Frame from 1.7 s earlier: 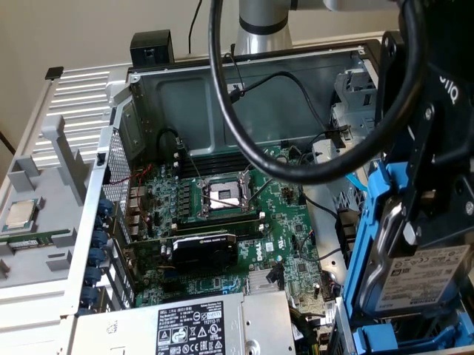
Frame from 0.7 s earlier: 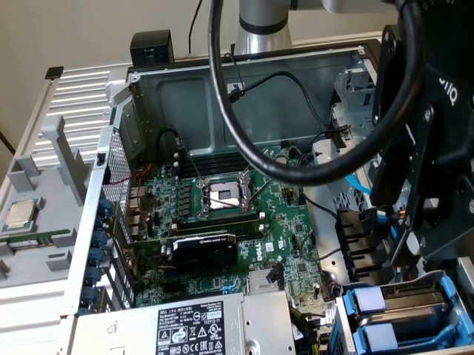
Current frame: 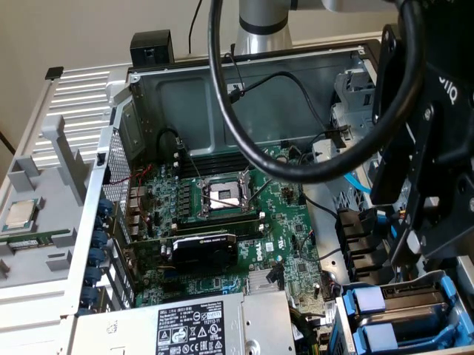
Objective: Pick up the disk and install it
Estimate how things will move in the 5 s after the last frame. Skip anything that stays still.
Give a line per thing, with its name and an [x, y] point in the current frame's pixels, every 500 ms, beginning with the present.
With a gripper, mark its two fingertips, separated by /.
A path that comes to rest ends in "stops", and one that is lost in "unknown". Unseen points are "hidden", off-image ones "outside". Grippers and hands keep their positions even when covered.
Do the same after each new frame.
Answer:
black two-finger gripper: [382, 201]/[403, 263] [386, 191]/[408, 251] [389, 185]/[411, 244] [390, 184]/[413, 243] [392, 183]/[414, 241] [393, 182]/[415, 240] [394, 181]/[416, 239] [395, 180]/[417, 238] [403, 175]/[425, 231] [410, 167]/[433, 223] [411, 155]/[433, 208]

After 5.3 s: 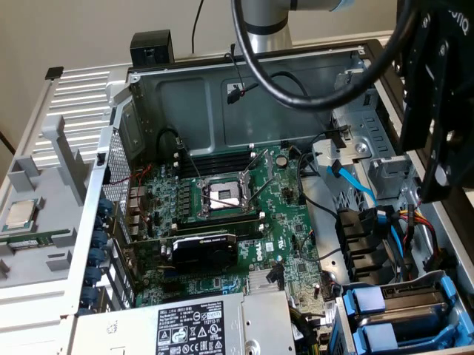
black two-finger gripper: [411, 148]/[433, 200] [414, 146]/[436, 201] [417, 143]/[440, 202] [421, 141]/[444, 204] [424, 138]/[447, 205] [430, 146]/[451, 213] [431, 157]/[448, 224] [429, 167]/[444, 233] [427, 174]/[439, 239] [423, 178]/[432, 241] [418, 180]/[425, 241]

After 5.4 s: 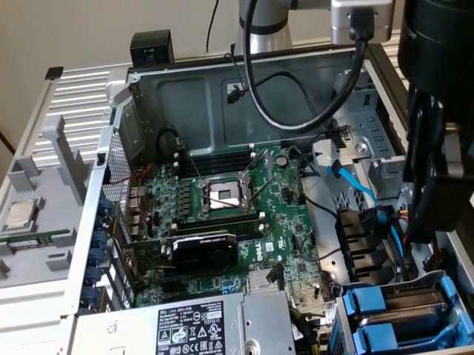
black two-finger gripper: [414, 181]/[420, 242] [413, 188]/[417, 248] [411, 194]/[413, 252] [408, 200]/[410, 254] [407, 205]/[407, 252] [407, 209]/[406, 250] [407, 212]/[404, 248] [403, 212]/[401, 246] [401, 211]/[400, 245] stops

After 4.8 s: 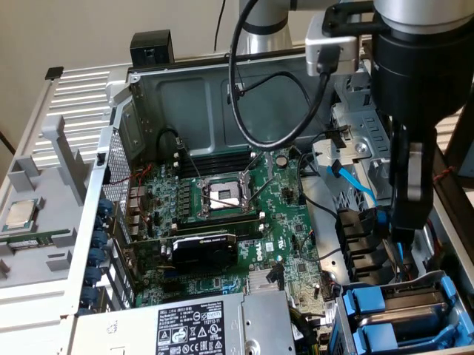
black two-finger gripper: [401, 207]/[401, 242] [399, 208]/[400, 243] [399, 210]/[401, 245] [399, 212]/[403, 248] [395, 212]/[401, 248] [393, 213]/[400, 250] [393, 216]/[400, 253] [393, 219]/[399, 256] stops

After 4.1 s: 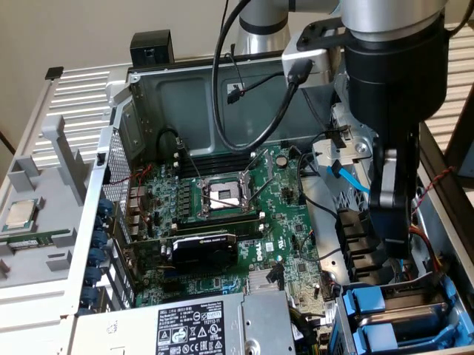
black two-finger gripper: [393, 221]/[397, 257] [394, 221]/[397, 257] [394, 220]/[397, 256] [395, 219]/[396, 255] [396, 219]/[396, 254] [395, 220]/[395, 255] [395, 220]/[394, 256] [394, 220]/[391, 256] [394, 217]/[392, 251] [397, 207]/[397, 240] [402, 196]/[402, 229]

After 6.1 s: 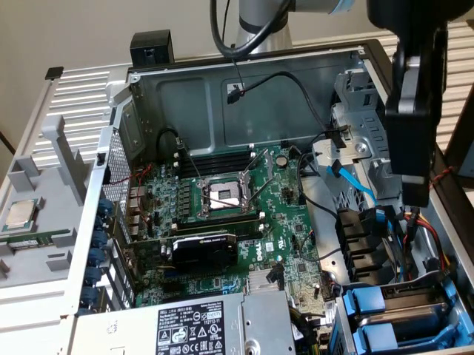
black two-finger gripper: [413, 173]/[416, 205] [414, 173]/[416, 205] [415, 173]/[417, 205] [417, 173]/[418, 205] [418, 173]/[419, 206] [419, 177]/[421, 209] [418, 176]/[422, 209] [419, 176]/[424, 208] [419, 178]/[425, 212] [412, 185]/[418, 219] [407, 189]/[413, 224]

